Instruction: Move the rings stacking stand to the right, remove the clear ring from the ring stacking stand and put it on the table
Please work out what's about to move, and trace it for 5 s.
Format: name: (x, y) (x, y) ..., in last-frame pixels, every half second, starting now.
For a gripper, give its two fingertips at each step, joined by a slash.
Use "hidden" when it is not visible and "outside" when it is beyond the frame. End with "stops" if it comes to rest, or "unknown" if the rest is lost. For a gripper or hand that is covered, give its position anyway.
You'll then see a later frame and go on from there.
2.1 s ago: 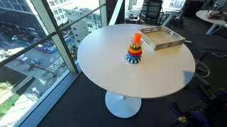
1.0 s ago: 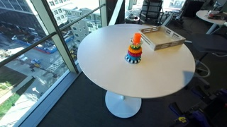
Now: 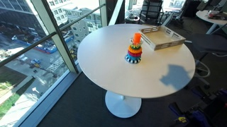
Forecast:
colorful ring stacking stand: (134, 50) (134, 50) (134, 50) (134, 50) (134, 50) (134, 50) (134, 50) (134, 50) (135, 50) (135, 50) (140, 47)
clear plastic ring: (137, 41) (137, 41) (137, 41) (137, 41) (137, 41) (137, 41) (137, 41) (137, 41) (137, 41) (137, 41) (142, 39)
gripper: (214, 6)/(201, 11) (187, 5)/(175, 9) (169, 8)/(161, 11) (169, 7)/(161, 10) (162, 19)/(154, 22) (152, 25)/(144, 29) (148, 30)/(140, 34) (144, 32)/(136, 36) (138, 35)/(134, 37) (139, 35)/(135, 37) (144, 32)/(140, 34)

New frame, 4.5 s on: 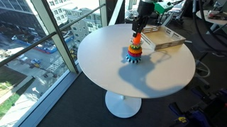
colorful ring stacking stand: (135, 50) (140, 47) (144, 45) (149, 43) (152, 42) (155, 41) (157, 40) (158, 40) (159, 39) (159, 42) (159, 42)
clear plastic ring: (137, 41) (142, 39) (147, 36) (151, 35) (155, 34) (158, 33) (160, 32) (161, 32) (161, 31) (163, 34) (163, 34)
gripper: (139, 35)/(135, 37) (143, 32)/(140, 34) (149, 30)/(145, 32) (154, 29)/(150, 30) (158, 28)/(153, 29) (161, 28)/(156, 28) (163, 27)/(158, 27) (165, 26)/(159, 27) (165, 26)/(159, 26) (166, 24)/(155, 25) (166, 26)/(155, 27)

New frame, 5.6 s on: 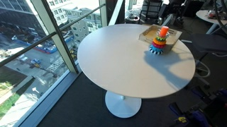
clear plastic ring: (163, 34) (163, 34) (163, 34) (163, 34) (163, 34) (163, 34) (163, 34) (163, 34) (162, 35) (163, 30) (164, 22)
gripper: (172, 24)/(161, 25) (173, 26)/(161, 28) (172, 29)/(160, 31) (172, 30)/(160, 32) (171, 32)/(160, 34) (170, 33)/(159, 35) (170, 33)/(158, 35) (169, 34)/(158, 36) (168, 35)/(157, 36) (168, 32)/(157, 33) (169, 24)/(158, 25)

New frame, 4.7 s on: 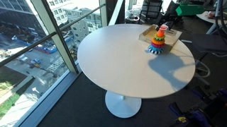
clear plastic ring: (164, 28) (163, 20) (155, 23) (149, 33) (147, 40) (147, 42) (145, 48) (144, 54) (144, 58) (143, 61) (143, 63)
gripper: (168, 30)/(157, 31) (168, 23)/(156, 23) (160, 24)/(150, 25) (154, 34)/(144, 36) (152, 39)/(142, 43) (151, 41)/(142, 44) (150, 44)/(141, 48) (148, 52)/(139, 57) (148, 56)/(140, 61) (148, 59)/(140, 64) (148, 61)/(140, 66)

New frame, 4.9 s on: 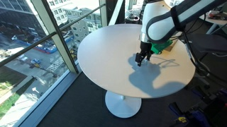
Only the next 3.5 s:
gripper: (148, 60)/(140, 65) (148, 61)/(140, 66) (148, 61)/(139, 66) (149, 58)/(140, 63) (157, 49)/(147, 54) (168, 37)/(157, 42) (177, 26)/(164, 30) (181, 18)/(169, 21)

